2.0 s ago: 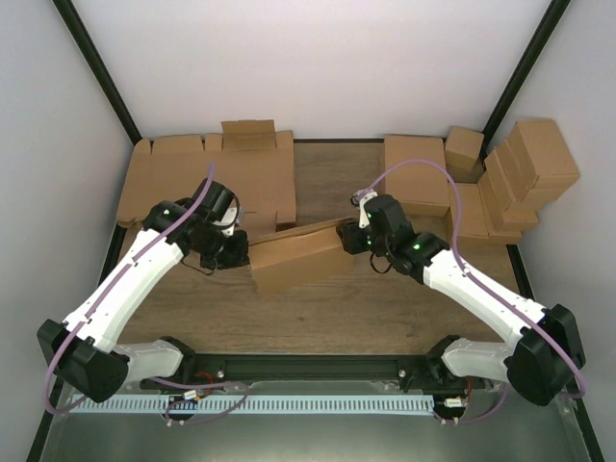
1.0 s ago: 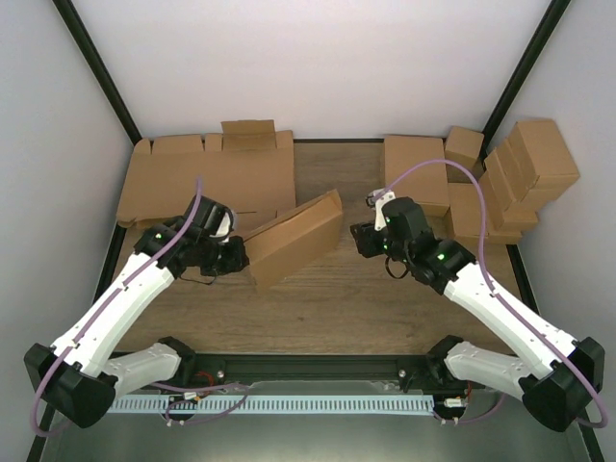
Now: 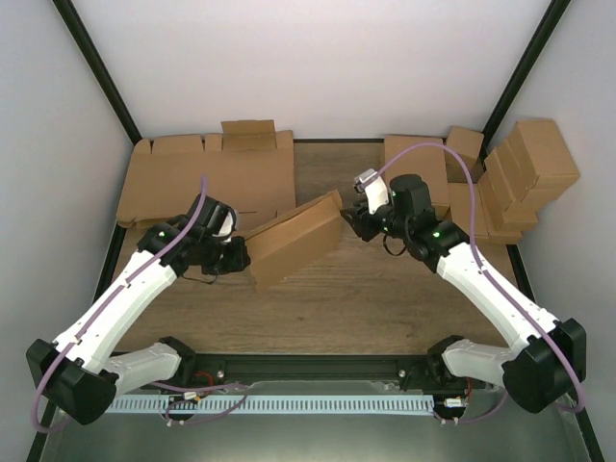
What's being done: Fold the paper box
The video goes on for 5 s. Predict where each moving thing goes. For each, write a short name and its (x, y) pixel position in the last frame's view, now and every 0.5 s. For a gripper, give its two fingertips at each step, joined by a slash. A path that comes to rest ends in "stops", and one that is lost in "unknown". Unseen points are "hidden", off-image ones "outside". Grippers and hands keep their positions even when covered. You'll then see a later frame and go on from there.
robot's left gripper: (246, 261)/(249, 261) (246, 261)/(249, 260) (244, 259)/(247, 259) (244, 257)/(247, 256) (230, 245)/(261, 238) (224, 239)/(253, 222) (236, 260)/(251, 234) (236, 262)/(244, 239) (227, 248)/(241, 230) (225, 246)/(242, 237) (244, 255)/(262, 250)
robot's right gripper: (342, 211)/(354, 203) (336, 203)/(344, 198) (340, 199)/(340, 199) (345, 208)/(345, 208) (348, 211)/(348, 211) (348, 211)/(348, 211) (348, 211)/(348, 211) (346, 211)/(347, 210) (343, 206)/(344, 205) stops

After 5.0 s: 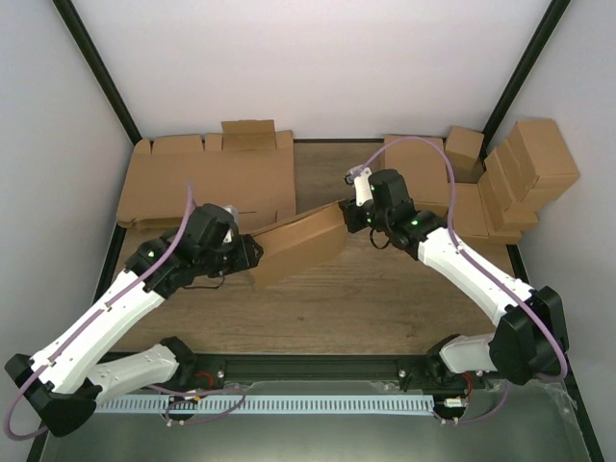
brown cardboard box: (296, 244) (296, 244) (296, 244) (296, 245) (295, 246) (295, 246) (295, 246) (294, 247) (295, 250) (298, 254) (301, 257)
robot's left gripper: (244, 255)/(262, 250) (241, 253)/(260, 247) (242, 251)/(253, 247) (234, 250)/(246, 247) (239, 248)/(240, 248) (242, 250)/(243, 250) (243, 256)/(244, 256) stops
robot's right gripper: (340, 204)/(343, 203) (341, 204)/(342, 204) (342, 204)/(342, 204) (341, 204)/(342, 204) (342, 208)/(342, 208) (342, 210)/(342, 210) (341, 212)/(341, 212) (341, 214)/(341, 214) (338, 220)/(339, 220) (331, 238)/(348, 233) (339, 228)/(363, 226)

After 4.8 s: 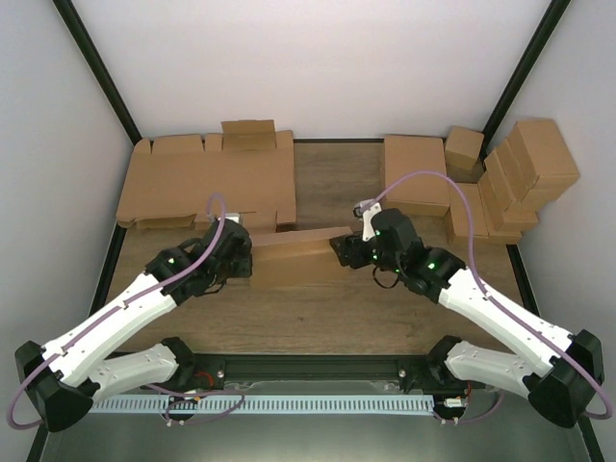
robot's left gripper: (243, 254)/(244, 254) (244, 256)/(245, 256) (238, 260)/(260, 262) (241, 257)/(254, 250) (237, 255)/(243, 245) (242, 260)/(245, 255) (243, 262)/(245, 259) (234, 260)/(244, 245) stops
robot's right gripper: (331, 240)/(355, 234) (349, 223)/(366, 223) (351, 235)/(359, 235) (351, 234)/(359, 234) (350, 234)/(358, 234) (347, 238)/(355, 238) (348, 236)/(352, 237) (352, 230)/(365, 231) (350, 235)/(357, 236) stops

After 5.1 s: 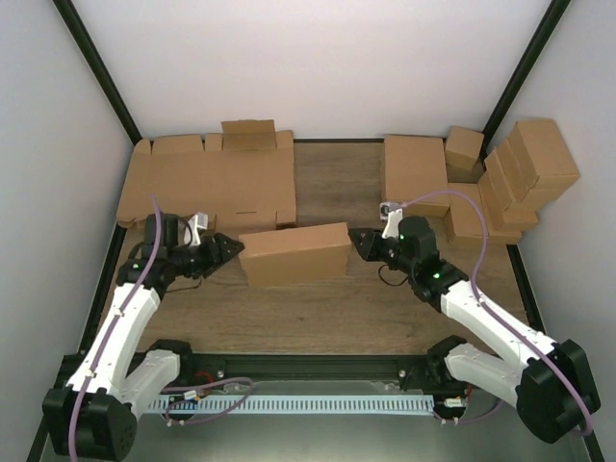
brown cardboard box: (295, 254) (292, 255) (292, 255) (293, 254) (293, 247) (296, 251) (297, 253) (300, 253) (304, 256) (306, 257) (335, 228)
robot's left gripper: (228, 256)/(243, 246) (223, 212)/(251, 217) (270, 213)/(293, 244) (262, 226)/(280, 259) (257, 228)/(275, 256) (267, 241)/(278, 264) (273, 249)/(280, 274) (264, 248)/(275, 273) (269, 255)/(278, 280) (274, 257)/(282, 282) (264, 240)/(287, 284)
robot's right gripper: (350, 233)/(354, 233) (346, 238)/(370, 238) (352, 235)/(382, 232) (351, 237)/(381, 234) (350, 241)/(378, 236) (348, 244)/(376, 246) (342, 225)/(364, 248) (370, 217)/(382, 250) (363, 223)/(370, 260) (348, 237)/(355, 263) (360, 214)/(367, 237)

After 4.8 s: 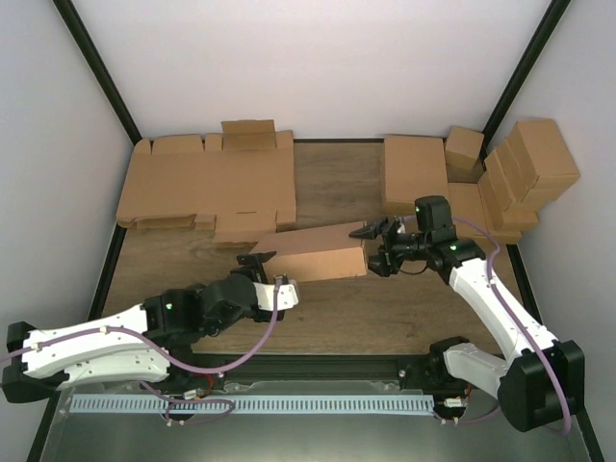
brown cardboard box: (308, 253) (376, 189) (416, 158) (427, 156) (424, 158) (421, 160) stops
robot's left gripper: (275, 252)/(288, 293) (230, 224)/(266, 260) (220, 230)/(259, 252) (219, 236)/(258, 256) (217, 236)/(256, 256) (220, 237)/(259, 257) (233, 244)/(271, 264) (235, 246)/(273, 265) (236, 245)/(275, 261) (211, 225)/(251, 230) (188, 235)/(227, 233)
robot's right gripper: (350, 234)/(357, 259) (399, 176)/(402, 199) (434, 159)/(433, 182) (432, 154)/(431, 175) (429, 155)/(428, 179) (422, 159)/(421, 192) (414, 171)/(419, 205) (418, 167)/(425, 200) (417, 168)/(430, 199) (396, 196)/(430, 196) (392, 235)/(428, 229)

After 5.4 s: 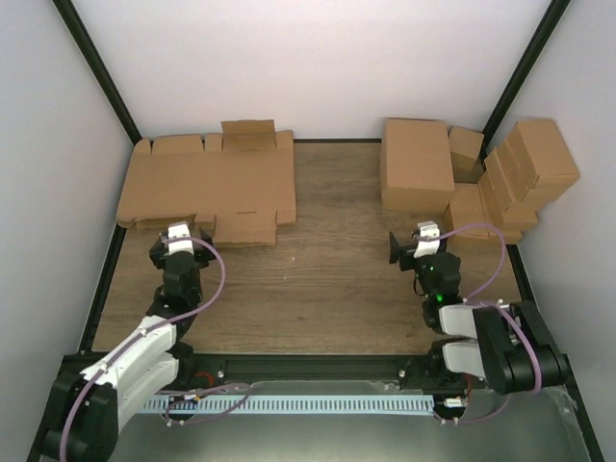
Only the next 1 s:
robot's left gripper: (162, 236)/(200, 228) (164, 229)/(200, 222) (166, 215)/(201, 210)
robot's right gripper: (391, 232)/(426, 226) (398, 219)/(431, 214) (400, 217)/(433, 213)

